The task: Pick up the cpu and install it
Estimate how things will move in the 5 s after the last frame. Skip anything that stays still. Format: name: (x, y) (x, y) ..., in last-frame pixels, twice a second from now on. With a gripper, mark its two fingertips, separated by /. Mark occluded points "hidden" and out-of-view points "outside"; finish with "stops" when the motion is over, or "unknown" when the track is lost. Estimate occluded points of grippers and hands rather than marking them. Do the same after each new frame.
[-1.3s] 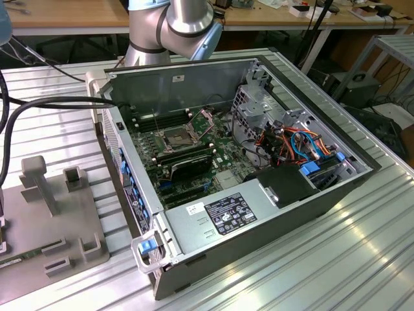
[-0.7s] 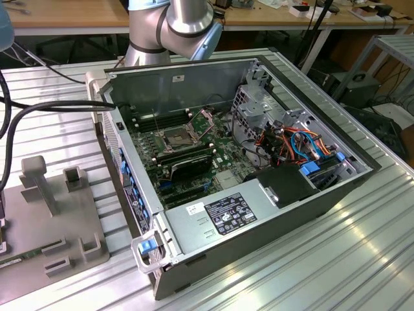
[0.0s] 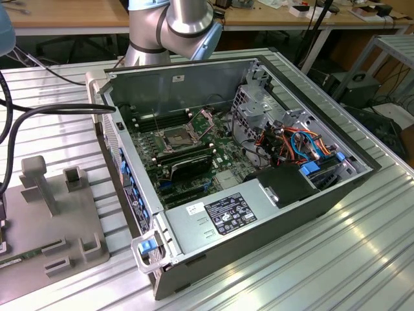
gripper: outside outside outside outside outside (0, 229)/outside (2, 232)/outside (2, 232)/outside (2, 232)/outside (3, 232)/outside (5, 233)/outside

